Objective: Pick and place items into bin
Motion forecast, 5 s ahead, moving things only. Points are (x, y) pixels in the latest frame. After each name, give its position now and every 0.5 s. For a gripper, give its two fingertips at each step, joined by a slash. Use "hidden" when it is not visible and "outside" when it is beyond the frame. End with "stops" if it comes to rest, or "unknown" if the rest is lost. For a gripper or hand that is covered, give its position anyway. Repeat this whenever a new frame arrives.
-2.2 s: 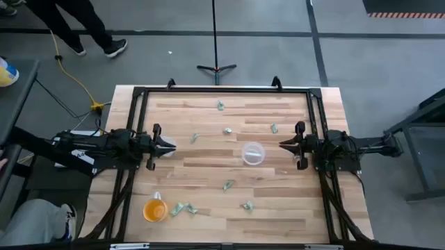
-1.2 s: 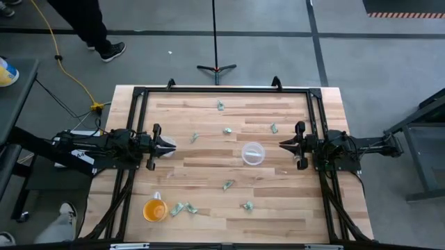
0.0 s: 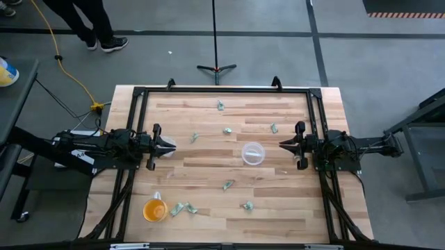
robot's right gripper: (280, 145)/(280, 143) (280, 145)/(280, 143) (283, 140)/(283, 139) (281, 131)/(282, 125) (276, 138)/(280, 131) (285, 147)/(291, 143) (291, 154)/(299, 151) (292, 156)/(300, 153) (290, 158)/(297, 155) (291, 159)/(297, 156) (294, 159)/(295, 158)

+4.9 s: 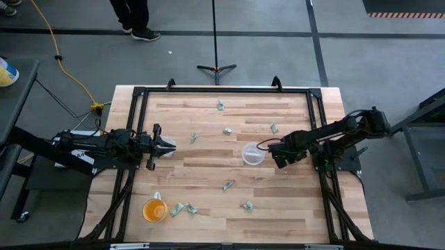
robot's right gripper: (293, 159)/(296, 158) (291, 156)/(291, 156) (251, 139)/(251, 139) (246, 156)/(246, 155) (244, 144)/(249, 139) (269, 129)/(278, 124) (270, 129)/(279, 124) (268, 129)/(275, 125) (268, 131)/(275, 127) (270, 131)/(273, 129) (254, 125)/(254, 125)

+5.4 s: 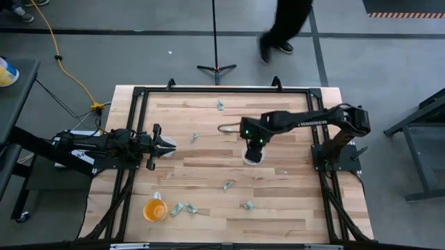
green wrapped candy: (248, 206) (248, 206) (248, 206) hidden hidden hidden hidden hidden hidden (250, 153) hidden
robot's right gripper: (250, 148)/(250, 148) (247, 158)/(249, 151) (246, 198)/(243, 186) (249, 212)/(246, 200) (249, 212)/(247, 203) (243, 206)/(243, 206) (252, 159)/(252, 159) (253, 153)/(253, 150) (225, 185)/(222, 176) (227, 190)/(223, 182) (229, 184)/(228, 182)

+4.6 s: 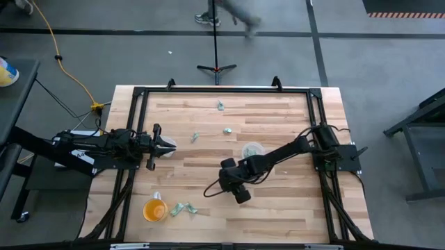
robot's right gripper: (228, 190)/(225, 182) (230, 179)/(230, 179) (254, 150)/(254, 149) (256, 152)/(257, 147) (224, 142)/(223, 134) (221, 130)/(222, 123) (224, 133)/(225, 126) (226, 132)/(226, 129) (230, 140)/(230, 140) (254, 150)/(254, 150) (240, 151)/(240, 147)

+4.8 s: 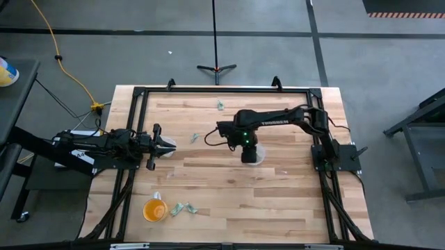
robot's left gripper: (176, 146)/(175, 150) (176, 146)/(175, 150) (176, 146)/(175, 150) (176, 146)/(175, 150) (176, 146)/(175, 150) (176, 146)/(175, 150) (174, 136)/(174, 140) (173, 119)/(176, 131) (185, 119)/(191, 128) (197, 114)/(205, 123) (198, 117)/(205, 122)
robot's right gripper: (252, 152)/(252, 149) (228, 142)/(228, 138) (262, 134)/(263, 131) (279, 139)/(279, 138) (276, 145)/(276, 143) (275, 143)/(275, 142) (275, 138)/(275, 136) stops

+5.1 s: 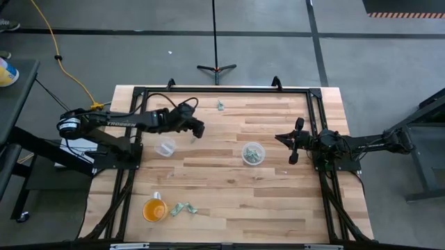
green wrapped candy: (195, 138) hidden hidden hidden hidden hidden hidden (165, 148) stops
robot's left gripper: (196, 119)/(204, 124) (192, 127)/(199, 133) (191, 133)/(199, 138) (197, 137)/(197, 137) (183, 134)/(184, 135) (165, 144)/(166, 145) (161, 144)/(164, 147) (179, 127)/(184, 133) (208, 100)/(215, 108) (213, 98)/(222, 106) (215, 103)/(224, 109)

